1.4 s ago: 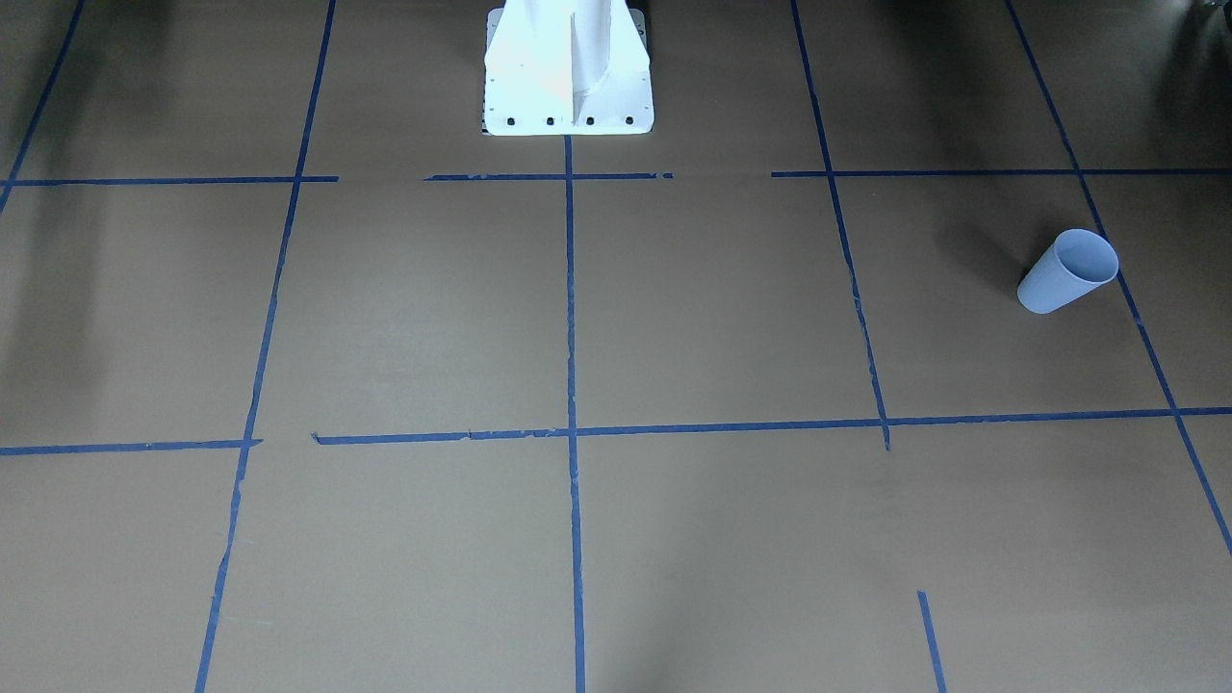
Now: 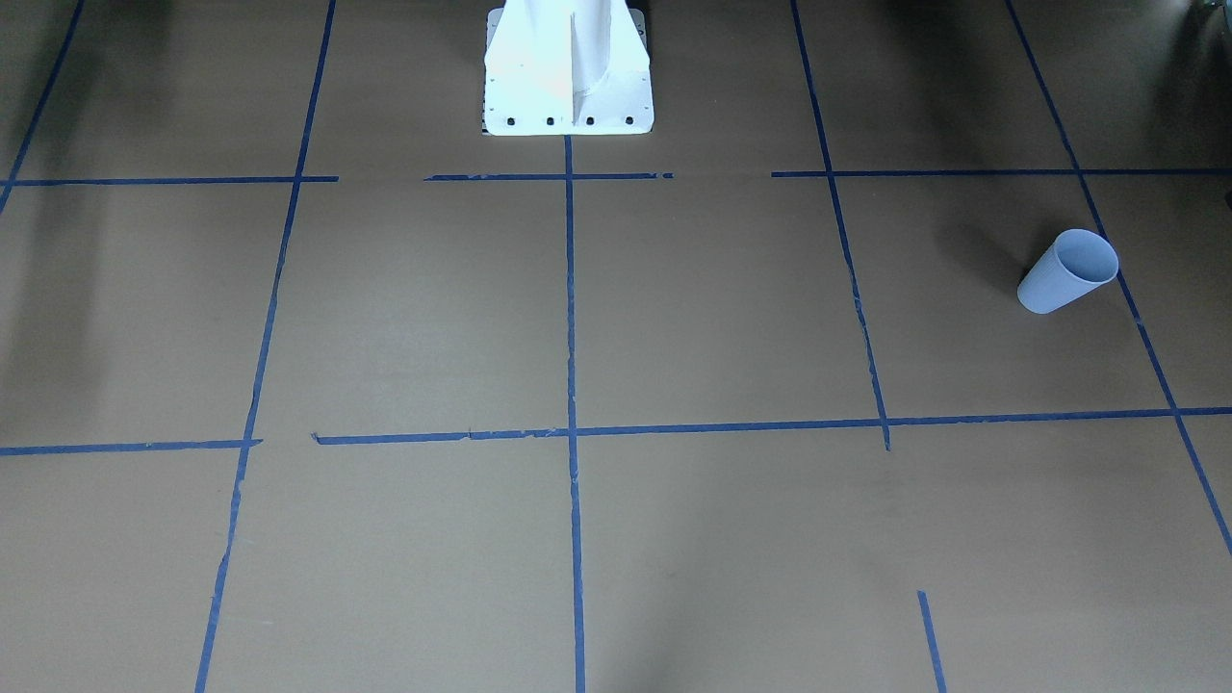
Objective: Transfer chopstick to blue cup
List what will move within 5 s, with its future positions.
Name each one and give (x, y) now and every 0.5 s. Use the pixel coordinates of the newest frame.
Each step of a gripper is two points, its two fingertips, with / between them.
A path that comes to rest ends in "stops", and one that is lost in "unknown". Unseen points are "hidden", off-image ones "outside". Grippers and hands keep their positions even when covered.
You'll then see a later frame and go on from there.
blue cup: (1066, 271) (1066, 271) (1066, 271) (1066, 271) (1005, 274) (843, 283) (710, 286) (588, 288) (558, 289) stops
robot's left gripper: outside/(1230, 214) outside/(1196, 215) (1172, 254)/(1107, 248) (1129, 283)/(1071, 277) (1076, 298)/(1060, 298) (903, 296)/(901, 297) (668, 280)/(665, 280) (587, 288)/(584, 289) (583, 290)/(580, 290) (599, 281)/(561, 285) (682, 213)/(604, 215)

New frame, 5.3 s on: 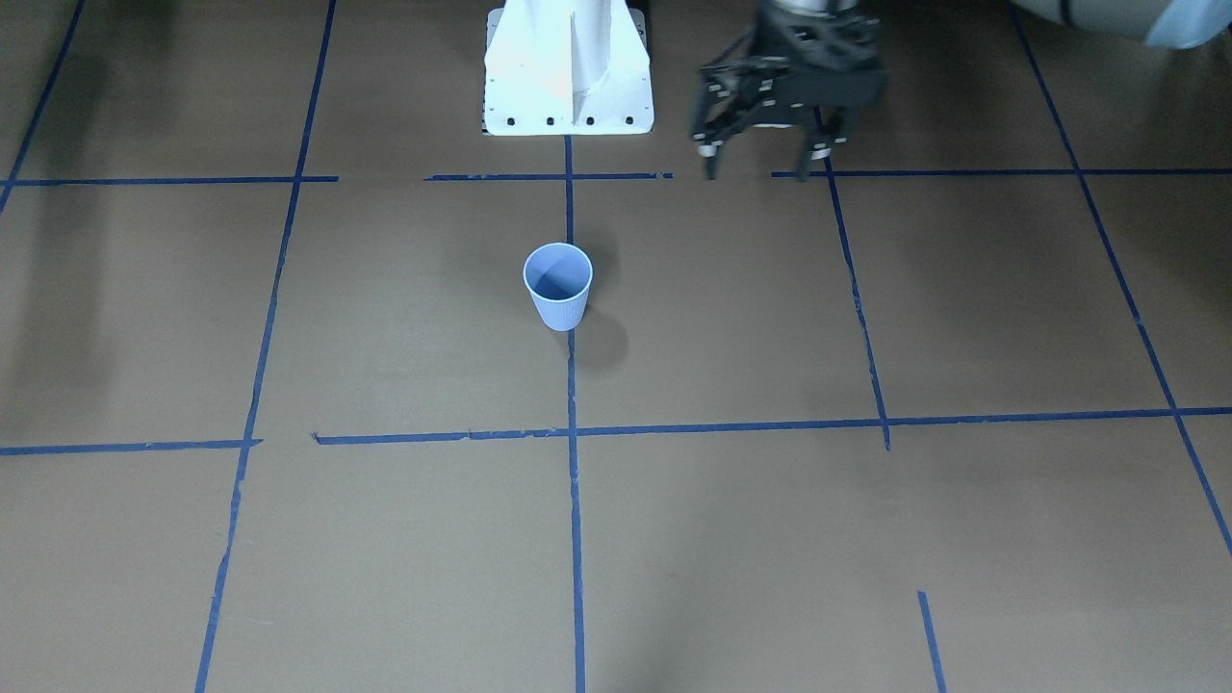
pink chopstick: hidden hidden hidden hidden hidden hidden hidden hidden hidden (56, 283) (220, 259)
robot's left gripper: (789, 183)/(707, 180) (896, 179)/(812, 176) (907, 180)/(823, 178) (907, 180)/(823, 177) (907, 178)/(823, 176) (905, 178)/(822, 176) stops
robot's right gripper: outside outside outside outside outside outside outside outside outside (81, 176)/(76, 177) (361, 145)/(355, 145)

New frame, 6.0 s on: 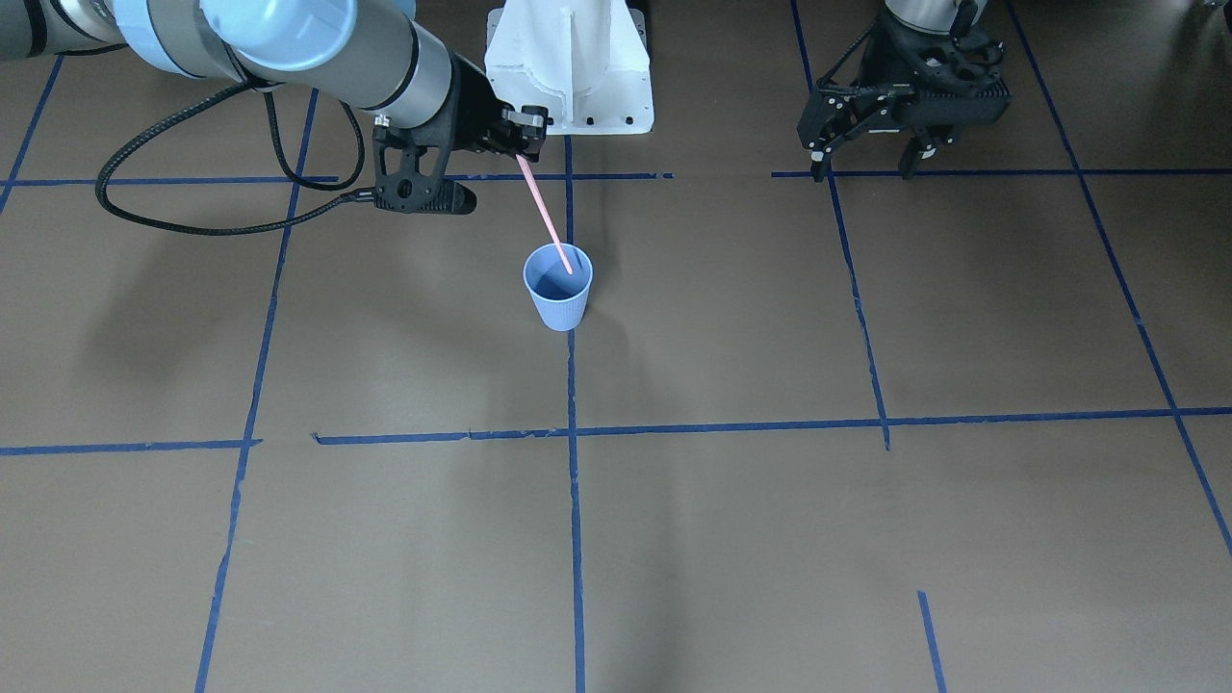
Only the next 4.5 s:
robot's left gripper: (893, 181)/(812, 182) (892, 181)/(811, 182) (894, 179)/(813, 180) (933, 182)/(852, 183) (1028, 190)/(943, 184) (1168, 200)/(1078, 188) outside/(1188, 207) outside/(1216, 230) outside outside/(1230, 210)
robot's right gripper: (529, 156)/(522, 156) (535, 188)/(527, 188) (530, 206)/(470, 201) (296, 261)/(232, 251) (14, 291)/outside outside outside outside outside outside

